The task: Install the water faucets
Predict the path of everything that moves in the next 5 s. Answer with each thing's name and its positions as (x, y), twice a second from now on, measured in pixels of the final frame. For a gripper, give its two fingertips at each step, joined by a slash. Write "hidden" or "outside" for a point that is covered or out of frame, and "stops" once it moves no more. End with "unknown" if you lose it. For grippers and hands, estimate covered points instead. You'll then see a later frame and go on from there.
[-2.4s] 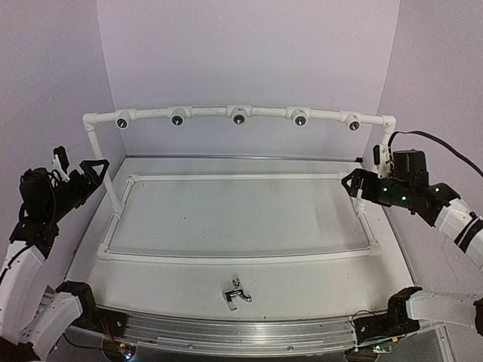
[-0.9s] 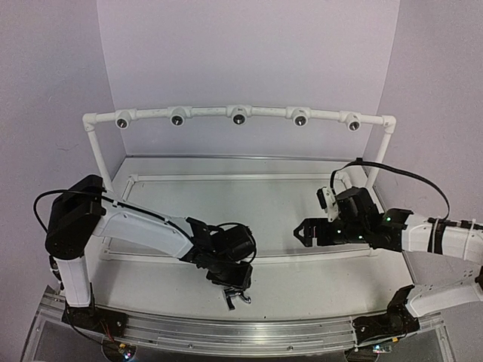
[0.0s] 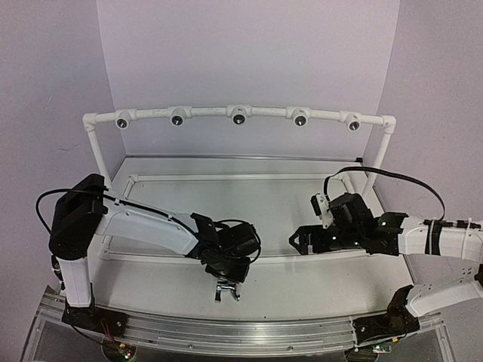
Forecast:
chrome water faucet: (228, 288) (240, 243) (250, 208) (254, 202) (255, 202) (258, 202) (305, 178) (351, 165) (371, 157) (376, 162) (377, 164)
left gripper: (233, 282)/(226, 281) (241, 229)/(237, 226) (249, 187)/(247, 184) (253, 181)/(251, 177) (253, 181)/(251, 177) (254, 178)/(251, 174) (252, 165)/(250, 161) (257, 135)/(255, 131) (257, 125)/(255, 121) (245, 99)/(243, 95) (227, 78)/(226, 73)
right gripper: (289, 242)/(291, 238) (269, 232)/(277, 225) (254, 218)/(266, 209) (250, 202)/(262, 194) (250, 195)/(257, 189) (252, 194)/(258, 189) (297, 174)/(305, 169) (342, 166)/(351, 158) (362, 159)/(371, 151) (367, 157)/(374, 153) (370, 157)/(375, 154)

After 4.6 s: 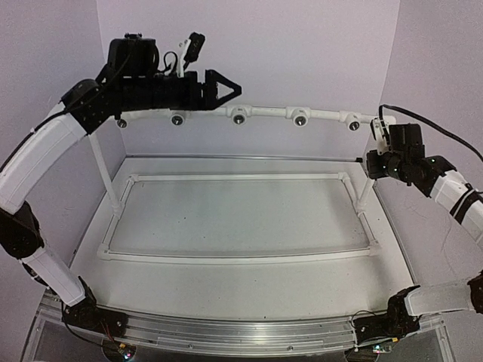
chrome water faucet: (377, 164) (376, 164) (372, 163) (371, 166) (369, 169) (367, 175) (363, 188) (362, 179) (361, 158) (355, 138) (350, 125)
white PVC pipe frame: (239, 185) (238, 183) (236, 182) (232, 183) (228, 184) (226, 185) (226, 185) (225, 185) (225, 186) stops
left gripper: (241, 92)/(240, 88) (226, 82)/(225, 77) (220, 101)/(219, 96) (237, 139)/(238, 134) (255, 180)/(258, 174) (264, 220)/(268, 213) (254, 258)/(261, 249) stops
right gripper: (368, 157)/(374, 155) (369, 157)/(374, 154) (366, 157)/(370, 154) (365, 159)/(369, 156) (364, 162)/(368, 158) (361, 168)/(366, 163) (356, 179)/(360, 176) (354, 172)/(359, 167) (354, 155)/(361, 150) (348, 137)/(356, 132) (344, 125)/(352, 120)

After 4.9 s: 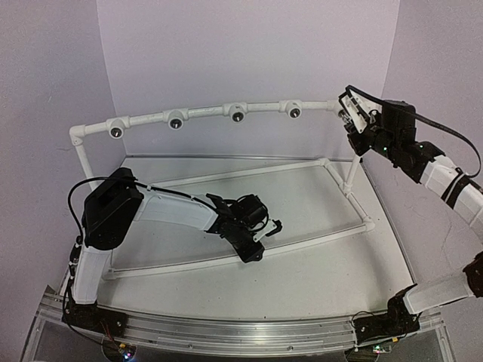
chrome water faucet: (350, 125) (349, 124) (349, 123) (348, 123) (346, 121) (346, 122) (345, 123) (343, 123) (341, 123) stops
right gripper: (344, 126)/(352, 121) (343, 124)/(351, 118) (342, 122)/(350, 117) (340, 121)/(349, 116) (339, 119)/(347, 115) (338, 118)/(346, 114) (337, 117)/(344, 114) (336, 117)/(343, 113) stops

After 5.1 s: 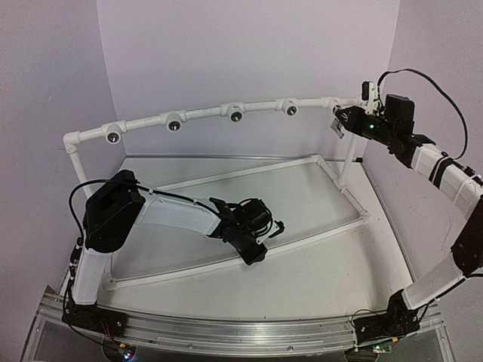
right gripper: (334, 114)/(340, 110) (334, 113)/(338, 109) (334, 113)/(337, 108) (335, 113)/(337, 108) (335, 114)/(338, 107) (336, 114)/(338, 107) (337, 116)/(342, 107) (339, 119)/(346, 108) (341, 122)/(350, 108) (347, 145)/(359, 121) (347, 139)/(358, 133)

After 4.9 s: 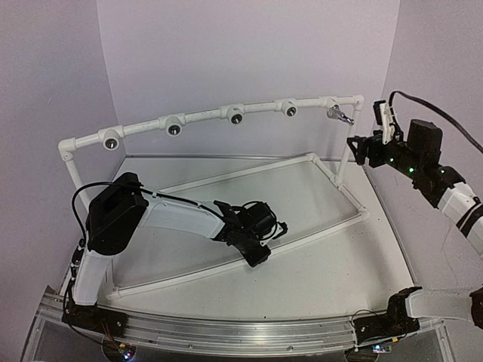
right gripper: (347, 140)/(357, 137) (344, 133)/(361, 121) (336, 123)/(352, 112) (332, 117)/(343, 110) (332, 111)/(340, 107) (333, 110)/(340, 107) (336, 111)/(341, 107) (338, 114)/(342, 108) (339, 119)/(343, 110) (338, 122)/(348, 112) (338, 126)/(353, 113)

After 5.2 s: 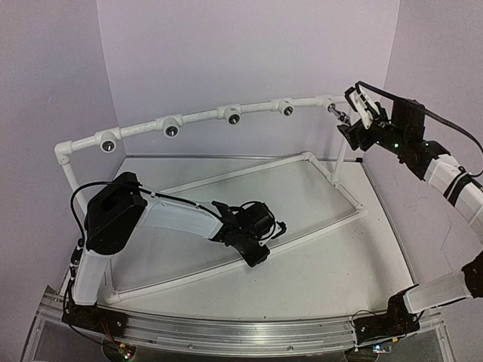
chrome water faucet: (342, 115) (342, 115) (342, 115) (340, 117) (336, 120) (334, 119) (332, 119) (330, 119) (330, 118) (330, 118) hidden
right gripper: (337, 127)/(355, 113) (335, 121)/(349, 110) (333, 118)/(344, 111) (334, 114)/(341, 110) (334, 112)/(338, 109) (336, 111)/(342, 107) (339, 110)/(346, 105) (341, 109)/(350, 104) (324, 117)/(340, 107) (311, 123)/(330, 109) (311, 121)/(328, 108)

